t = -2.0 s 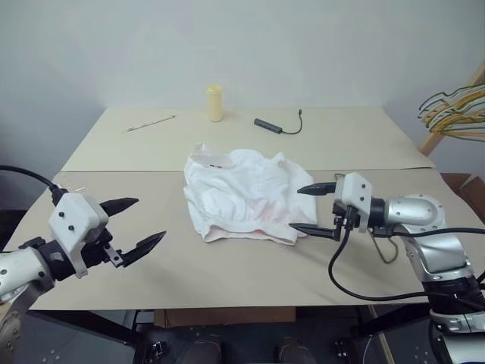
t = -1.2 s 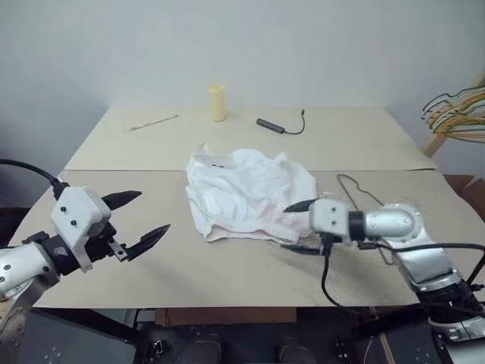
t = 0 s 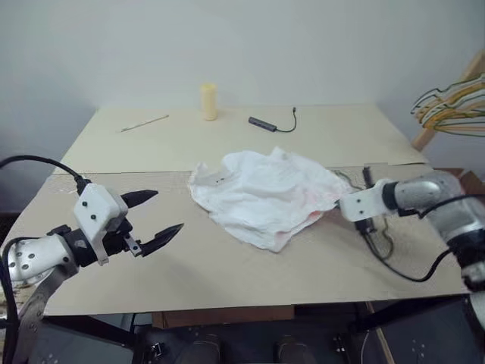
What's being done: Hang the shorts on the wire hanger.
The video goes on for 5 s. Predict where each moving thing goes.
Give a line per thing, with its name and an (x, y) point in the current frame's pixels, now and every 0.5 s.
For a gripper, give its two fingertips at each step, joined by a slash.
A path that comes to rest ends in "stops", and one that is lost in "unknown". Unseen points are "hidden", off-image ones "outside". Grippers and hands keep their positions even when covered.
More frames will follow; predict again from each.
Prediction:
white shorts: (270, 195) (275, 196) (278, 196) (279, 197) (287, 205) (283, 206) (278, 206) (271, 208) (273, 207) (266, 209) (256, 214)
green wire hanger: (371, 209) (366, 204) (369, 206) (368, 206) (368, 206) (361, 204) (355, 204) (353, 206) (357, 207) (348, 203) (342, 201)
left gripper: (158, 192)/(184, 224) (161, 192)/(186, 223) (164, 189)/(189, 220) (168, 192)/(190, 223) (188, 206)/(199, 240) (231, 226)/(220, 257) (224, 212)/(211, 234) (197, 216)/(190, 228) (196, 221)/(193, 226) (179, 231)/(177, 235) (157, 232)/(156, 235)
right gripper: (333, 202)/(333, 207) (339, 200)/(346, 232) (286, 224)/(282, 248) (294, 241)/(294, 246) (322, 242)/(323, 246) (315, 243)/(318, 247) (312, 240)/(314, 244) (309, 235)/(311, 240) (309, 233)/(311, 238) (313, 233)/(315, 238) (320, 223)/(323, 231)

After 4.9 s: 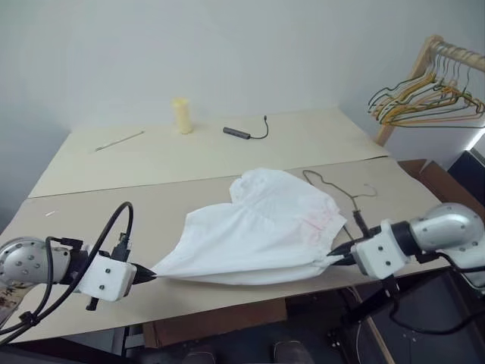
white shorts: (259, 235) (241, 132) (244, 144) (239, 170) (224, 202) (224, 220) (224, 239) (227, 242) (225, 242) stops
green wire hanger: (343, 202) (339, 197) (334, 195) (324, 195) (326, 200) (332, 201) (337, 202) (339, 202) (336, 200) (328, 185) (336, 143)
left gripper: (157, 274)/(156, 277) (157, 65)/(155, 70) (171, 114)/(170, 118) (178, 189)/(177, 193) (162, 269)/(161, 275) (164, 281)/(159, 304) (165, 293)/(157, 332) (178, 243)/(178, 291) (202, 203)/(212, 245) (210, 178)/(224, 215) (204, 155)/(221, 187)
right gripper: (327, 255)/(330, 263) (296, 97)/(296, 102) (302, 132)/(302, 137) (301, 179)/(301, 184) (287, 203)/(289, 210) (296, 219)/(299, 234) (306, 235)/(309, 258) (329, 231)/(332, 255) (346, 228)/(349, 239) (360, 207)/(361, 211) (374, 157)/(375, 164)

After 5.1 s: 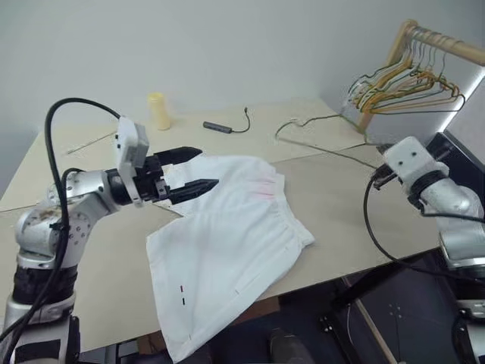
white shorts: (223, 243) (211, 246) (202, 248) (196, 249) (196, 249) (197, 249) (209, 247) (218, 244) (221, 243) stops
green wire hanger: (338, 135) (287, 120) (271, 98) (247, 119) (237, 133) (231, 142) (235, 168) (242, 179) (244, 182) (297, 191) (334, 207)
left gripper: (203, 151)/(220, 181) (200, 134)/(219, 160) (198, 139)/(214, 162) (205, 154)/(212, 178) (209, 175)/(211, 188) (201, 181)/(202, 186) (201, 193)/(202, 197) (205, 196)/(206, 202) (207, 195)/(208, 205) (189, 167)/(199, 194) (202, 174)/(216, 209)
right gripper: (377, 147)/(378, 154) (346, 108)/(343, 114) (347, 79)/(343, 85) (326, 92)/(322, 98) (311, 105)/(306, 114) (302, 128)/(294, 153) (296, 156)/(292, 190) (283, 179)/(281, 203) (280, 196)/(277, 205) (325, 220)/(323, 224) (342, 242)/(340, 245)

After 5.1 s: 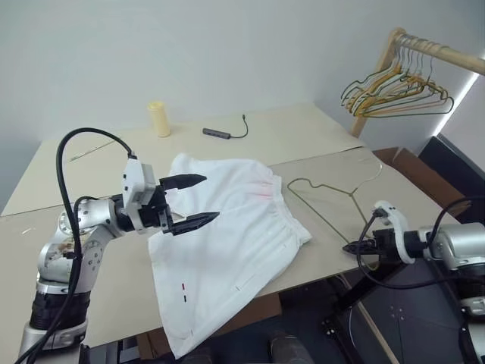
white shorts: (224, 243) (226, 243) (229, 243) (229, 241) (239, 237) (238, 237) (238, 236) (237, 235) (238, 232) (231, 237) (229, 237)
green wire hanger: (339, 211) (327, 218) (337, 216) (324, 206) (336, 202) (330, 199) (322, 198) (318, 196) (317, 193) (301, 199) (298, 197)
left gripper: (207, 177)/(221, 213) (209, 197)/(219, 234) (208, 197)/(219, 235) (205, 194)/(216, 232) (199, 196)/(213, 234) (199, 192)/(213, 231) (198, 191)/(212, 229) (194, 192)/(210, 230) (195, 188)/(211, 226) (196, 189)/(212, 228) (193, 194)/(210, 232)
right gripper: (343, 246)/(342, 249) (333, 255)/(331, 257) (344, 251)/(343, 254) (333, 240)/(331, 243) (345, 234)/(343, 236) (338, 230)/(336, 233) (329, 229)/(328, 232) (328, 229)/(327, 232) (325, 223)/(323, 226) (311, 230)/(310, 233) (309, 226)/(308, 230)

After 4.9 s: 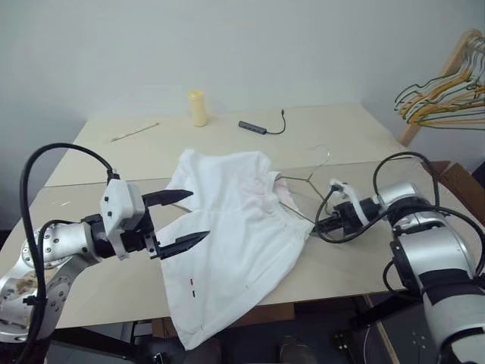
white shorts: (230, 237) (223, 237) (217, 240) (212, 240) (206, 241) (199, 244) stops
green wire hanger: (300, 197) (289, 194) (286, 193) (276, 184) (264, 174) (252, 170) (248, 175) (244, 171) (237, 152) (237, 141) (235, 146)
left gripper: (193, 193)/(211, 231) (190, 195)/(208, 234) (194, 192)/(211, 231) (197, 175)/(207, 214) (200, 153)/(201, 193) (202, 155)/(203, 190) (196, 174)/(202, 184) (193, 177)/(198, 184) (189, 174)/(192, 177) stops
right gripper: (311, 227)/(310, 231) (302, 222)/(301, 226) (296, 219)/(296, 223) (293, 210)/(292, 213) (288, 199)/(286, 203) (284, 193)/(282, 198) (286, 191)/(283, 200) (310, 174)/(301, 196) (365, 174)/(341, 191) (268, 202)/(250, 215) (257, 212)/(253, 214)

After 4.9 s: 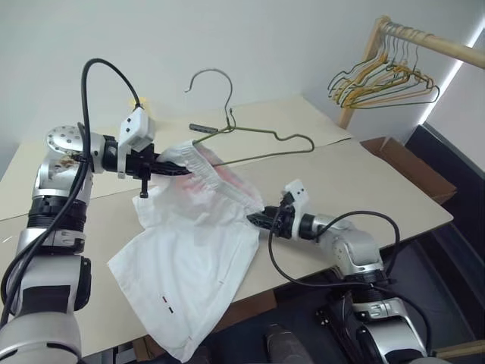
white shorts: (189, 244) (211, 246) (228, 247) (230, 247) (234, 247) (238, 241) (242, 235) (245, 233) (243, 234) (243, 226) (245, 221)
green wire hanger: (237, 140) (229, 162) (224, 180) (235, 179) (234, 190) (233, 187) (232, 182) (234, 182) (240, 182) (244, 166) (242, 158)
left gripper: (187, 168)/(192, 173) (184, 184)/(188, 188) (182, 197)/(186, 200) (188, 195)/(192, 198) (184, 201)/(188, 204) (187, 199)/(191, 202) (191, 197)/(195, 200) (194, 193)/(198, 196) (197, 186)/(201, 189) (199, 175)/(204, 178) (198, 169)/(203, 172)
right gripper: (251, 214)/(246, 217) (276, 205)/(272, 208) (296, 199)/(293, 201) (298, 200)/(295, 203) (304, 197)/(300, 200) (297, 195)/(295, 198) (290, 193)/(288, 196) (279, 195)/(278, 198) (270, 196)/(269, 203) (276, 181)/(267, 204) (307, 157)/(292, 188)

